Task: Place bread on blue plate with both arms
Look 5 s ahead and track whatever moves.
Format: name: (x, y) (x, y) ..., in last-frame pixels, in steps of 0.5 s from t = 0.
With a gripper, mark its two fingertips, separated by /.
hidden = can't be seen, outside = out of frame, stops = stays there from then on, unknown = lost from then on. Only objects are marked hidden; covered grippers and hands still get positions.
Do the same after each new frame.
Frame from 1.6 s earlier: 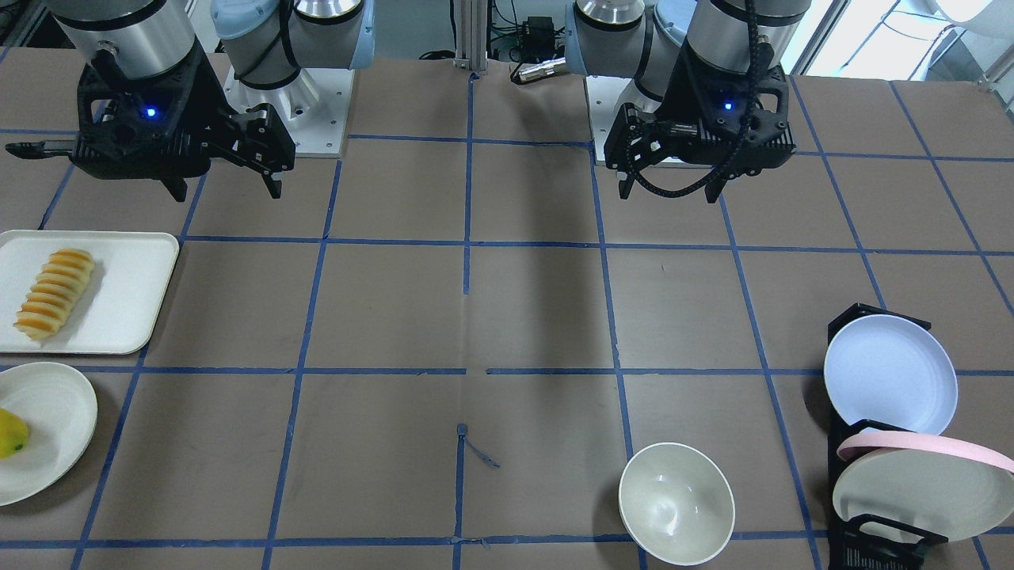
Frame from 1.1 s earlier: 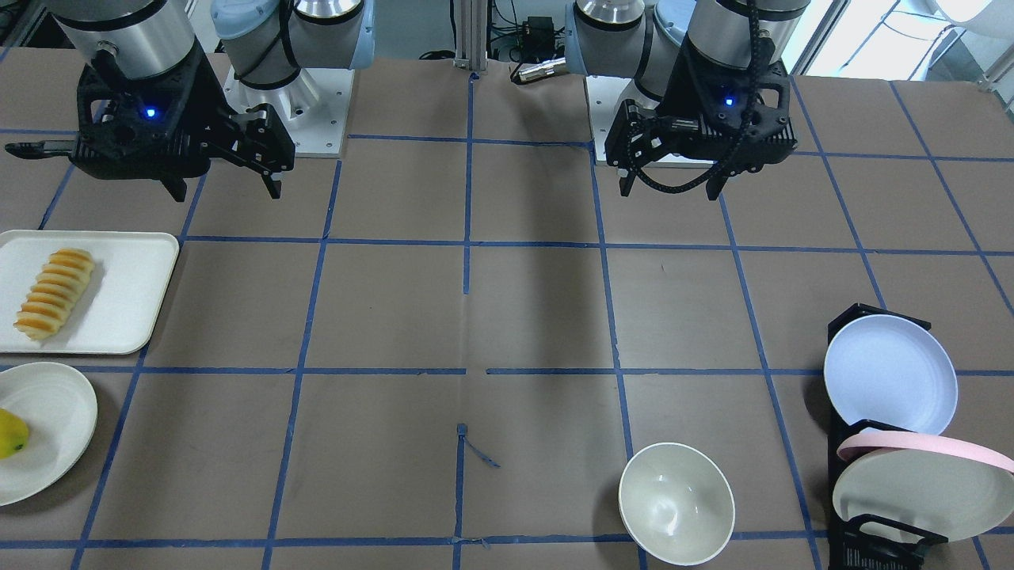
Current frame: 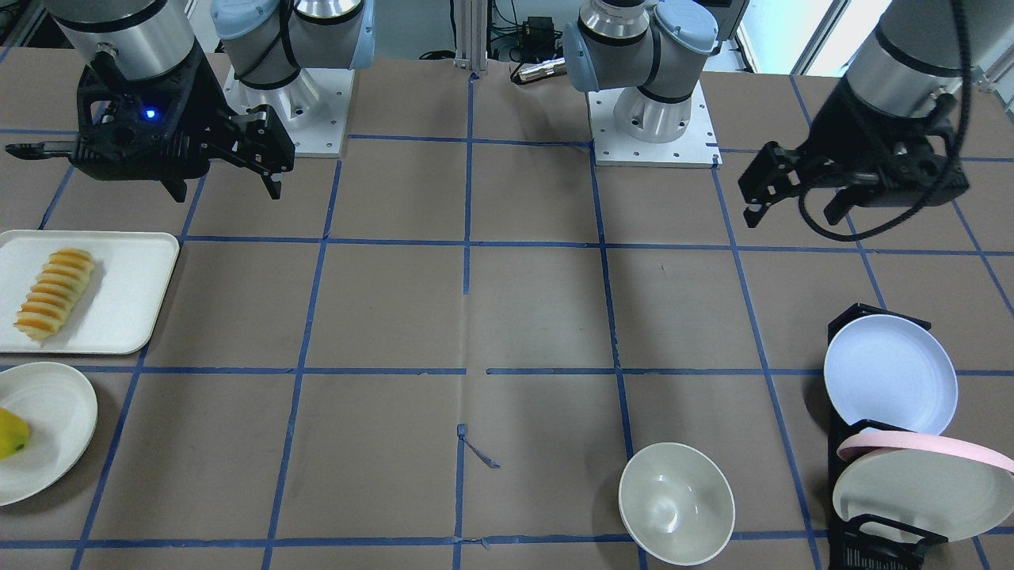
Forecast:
blue plate: (890, 375) (890, 375) (890, 375) (890, 375) (891, 375) (892, 375) (893, 376) (867, 354) (831, 324) (731, 332) (630, 342)
robot's left gripper: (878, 228)/(812, 236) (944, 275)/(896, 293) (970, 315)/(934, 338) (980, 345)/(948, 368) (966, 354)/(941, 373) (947, 359)/(938, 366) (943, 362)/(943, 362) (943, 351)/(943, 351) (900, 314)/(900, 314) (789, 321)/(789, 321) (663, 341)/(663, 341)
robot's right gripper: (273, 195)/(187, 198) (273, 196)/(186, 198) (272, 196)/(185, 198) (273, 196)/(186, 198) (272, 195)/(185, 197) (270, 191)/(183, 192) (268, 192)/(181, 193) (259, 193)/(172, 194) (255, 194)/(168, 195) (229, 203)/(145, 201) (220, 206)/(136, 205)

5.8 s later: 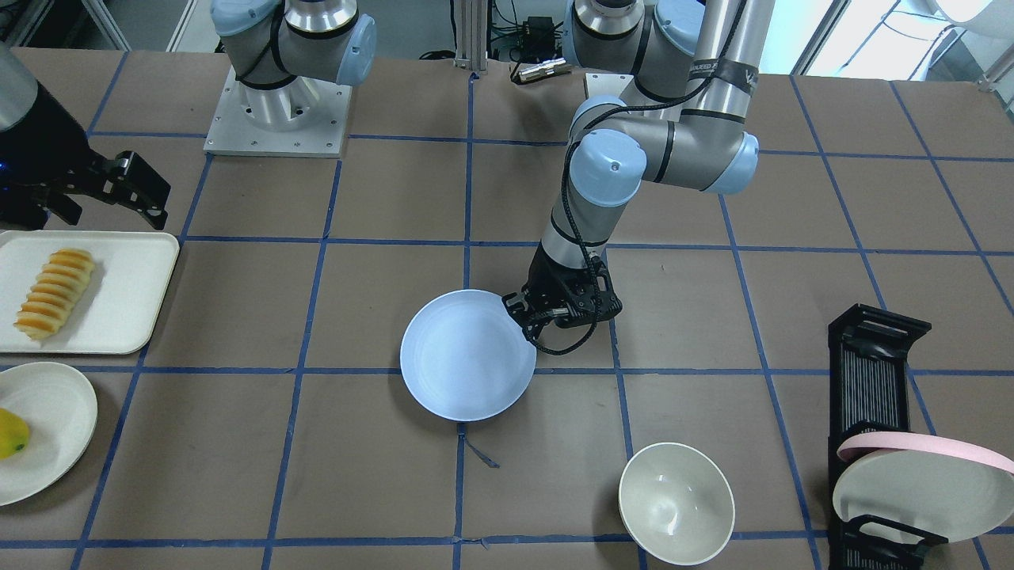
ridged bread loaf: (54, 293) (54, 293) (54, 293) (54, 293) (59, 293) (83, 292) (108, 290) (190, 311) (327, 346) (416, 362) (434, 364)
robot's left gripper: (528, 336)/(528, 336) (538, 341)/(525, 344) (602, 307)/(542, 314) (685, 202)/(611, 206) (714, 187)/(639, 191) (723, 203)/(646, 206) stops
robot's right gripper: (158, 225)/(78, 221) (104, 256)/(35, 252) (78, 281)/(16, 277) (75, 305)/(18, 300) (73, 305)/(18, 298) (67, 300)/(46, 298) (64, 288)/(54, 287) (202, 317)/(195, 317) (332, 358)/(325, 358) (436, 368)/(429, 368) (469, 371)/(458, 370)

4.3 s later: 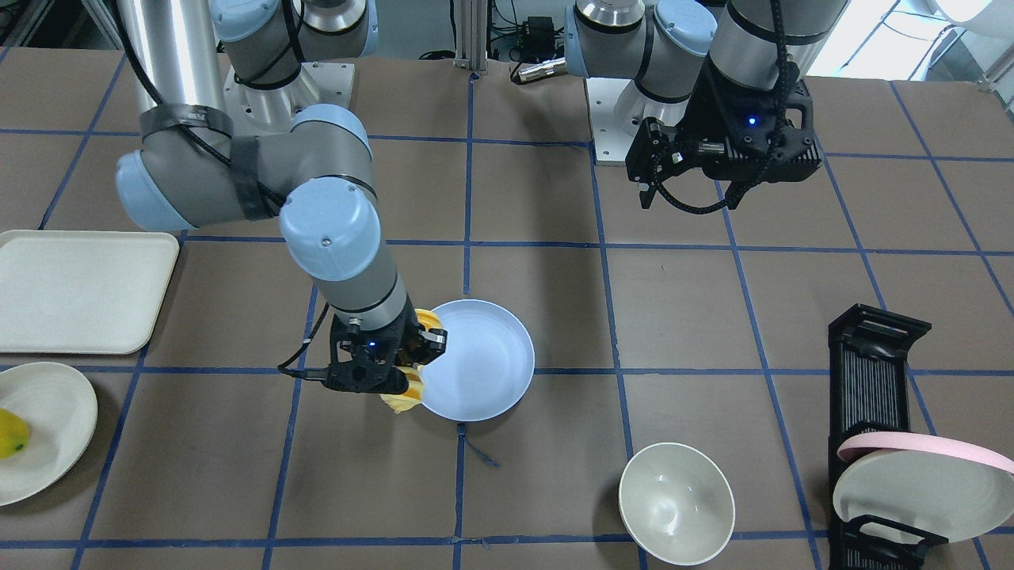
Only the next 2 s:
ridged bread loaf: (410, 361) (428, 363) (446, 366) (459, 367) (459, 367)
robot's right gripper: (408, 366)/(402, 366) (465, 370)/(458, 369) (484, 370)/(441, 369) (462, 364)/(397, 363) (318, 277)/(236, 276)

